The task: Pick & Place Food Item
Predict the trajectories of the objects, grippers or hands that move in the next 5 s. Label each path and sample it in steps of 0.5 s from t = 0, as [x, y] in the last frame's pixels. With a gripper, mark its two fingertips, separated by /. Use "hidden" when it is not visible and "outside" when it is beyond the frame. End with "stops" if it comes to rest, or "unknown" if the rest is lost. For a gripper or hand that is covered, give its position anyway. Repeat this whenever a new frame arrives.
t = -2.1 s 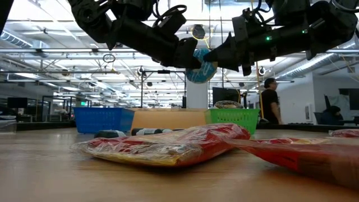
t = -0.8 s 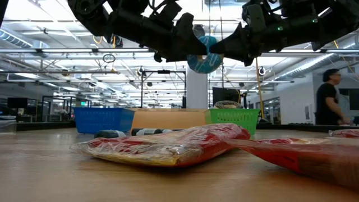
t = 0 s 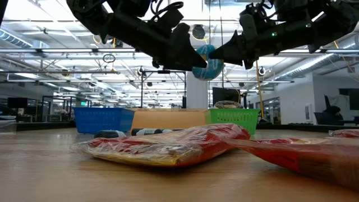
blue frosted toy donut: [208, 63] [216, 60] [220, 71] [230, 90] [237, 106] [234, 99] [233, 111] stops
robot's left gripper: [197, 68]/[207, 63] [198, 67]/[207, 62] [203, 63]/[210, 54] [207, 59]/[210, 47] stops
robot's right gripper: [212, 57]/[213, 59] [221, 54]/[222, 55] [225, 64]/[225, 65] [236, 81]/[235, 83] [242, 97]/[241, 98] [238, 89]/[237, 91] [236, 102]/[236, 104] [236, 102]/[235, 104] [235, 101]/[234, 104] [233, 96]/[233, 99] [240, 96]/[241, 95]

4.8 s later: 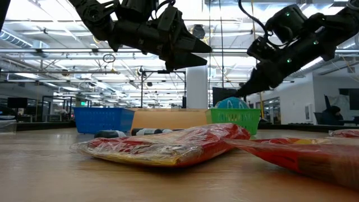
red microwave popcorn packet: [354, 135] [354, 135] [354, 135] [355, 136] [356, 137] [356, 140] [351, 134] [341, 131] [314, 73] [285, 64] [257, 54]
robot's left gripper: [206, 62]/[209, 49] [206, 62]/[209, 49] [206, 61]/[209, 49] [206, 61]/[209, 49] [206, 62]/[209, 49] [206, 62]/[209, 49] [206, 62]/[209, 49] [206, 62]/[209, 49] [207, 61]/[210, 48] [209, 54]/[213, 39] [210, 47]/[214, 31]
robot's right gripper: [236, 94]/[237, 94] [240, 76]/[240, 77] [282, 55]/[273, 63] [348, 111]/[332, 114] [350, 133]/[332, 133] outside/[358, 140] outside [355, 120]/[355, 120] [312, 67]/[312, 67] [274, 49]/[273, 49] [266, 49]/[266, 49]

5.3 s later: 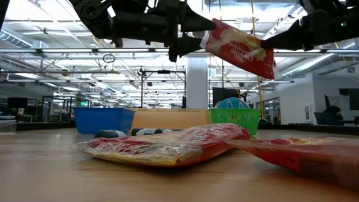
red microwave popcorn packet: [240, 49] [232, 50] [228, 51] [217, 51] [192, 74] [178, 91] [180, 99] [183, 107] [183, 110] stops
robot's left gripper: [210, 43]/[215, 27] [207, 45]/[214, 29] [211, 36]/[211, 35] [197, 26]/[197, 26] [170, 54]/[170, 54] [169, 81]/[169, 81] [170, 92]/[171, 91] [172, 91]/[172, 90] [170, 93]/[174, 90] [166, 95]/[173, 87] [160, 83]/[167, 76]
robot's right gripper: [263, 43]/[263, 43] [257, 43]/[257, 43] [257, 43]/[257, 43] [256, 37]/[256, 38] [260, 30]/[262, 32] [259, 35]/[262, 35] [259, 35]/[262, 35] [259, 35]/[262, 35] [259, 36]/[261, 36] stops

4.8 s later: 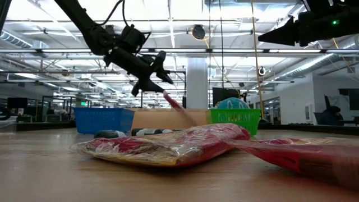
red microwave popcorn packet: [315, 157] [315, 157] [315, 157] [315, 157] [315, 157] [317, 155] [306, 140] [282, 118] [265, 102] [258, 86] [258, 70]
robot's left gripper: [165, 91]/[172, 83] [161, 59]/[167, 50] [161, 12]/outside outside [144, 5]/outside [145, 11]/outside [149, 28]/[152, 9] [152, 35]/[156, 18] [152, 35]/[156, 18] [157, 48]/[160, 28] [185, 46]/[191, 28]
robot's right gripper: [260, 38]/[262, 38] [259, 36]/[262, 37] [264, 25]/[263, 29] outside/[286, 5] outside/[318, 112] [349, 143]/[314, 141] [341, 148]/[330, 148] [312, 121]/[312, 120] [296, 47]/[296, 47] [283, 39]/[283, 39] [274, 8]/[274, 8]

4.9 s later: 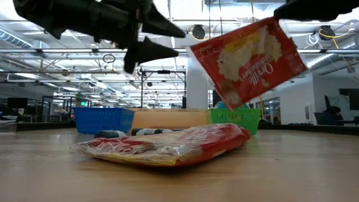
red microwave popcorn packet: [248, 62] [295, 102] [295, 130] [292, 135] [289, 133] [281, 122] [266, 92] [249, 56] [242, 44] [239, 48] [231, 49]
robot's left gripper: [180, 51]/[186, 33] [193, 32]/[199, 12] [197, 53]/[205, 36] [197, 55]/[205, 37] [197, 56]/[205, 39] [197, 57]/[205, 40] [197, 57]/[205, 39] [198, 56]/[205, 35] [210, 34]/[216, 13] [205, 50]/[213, 33] [204, 53]/[212, 36]
robot's right gripper: [273, 14]/[273, 14] outside outside/[290, 0] [331, 107]/[308, 101] [333, 137]/[311, 127] [323, 136]/[322, 136] [300, 81]/[300, 81] [273, 50]/[273, 50] [264, 49]/[264, 49] [264, 49]/[264, 49] [262, 44]/[262, 44]

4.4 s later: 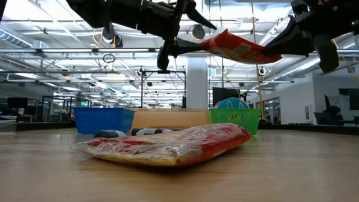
red microwave popcorn packet: [241, 48] [232, 49] [224, 49] [215, 50] [203, 66] [190, 83] [186, 97] [185, 105] [184, 108] [183, 110] hidden
robot's left gripper: [207, 47]/[215, 28] [204, 53]/[212, 36] [206, 48]/[209, 43] [198, 30]/[198, 30] [179, 36]/[179, 36] [174, 67]/[174, 67] [174, 80]/[174, 80] [175, 89]/[175, 89] [172, 93]/[172, 92] [165, 96]/[170, 92] [161, 100]/[169, 93]
robot's right gripper: [264, 50]/[264, 50] [262, 44]/[262, 44] [262, 44]/[262, 44] [261, 43]/[261, 42] [255, 44]/[253, 44] [244, 68]/[244, 68] [247, 57]/[246, 59] [250, 60]/[248, 62] [251, 61]/[249, 63] [252, 64]/[250, 65] [252, 64]/[250, 66]

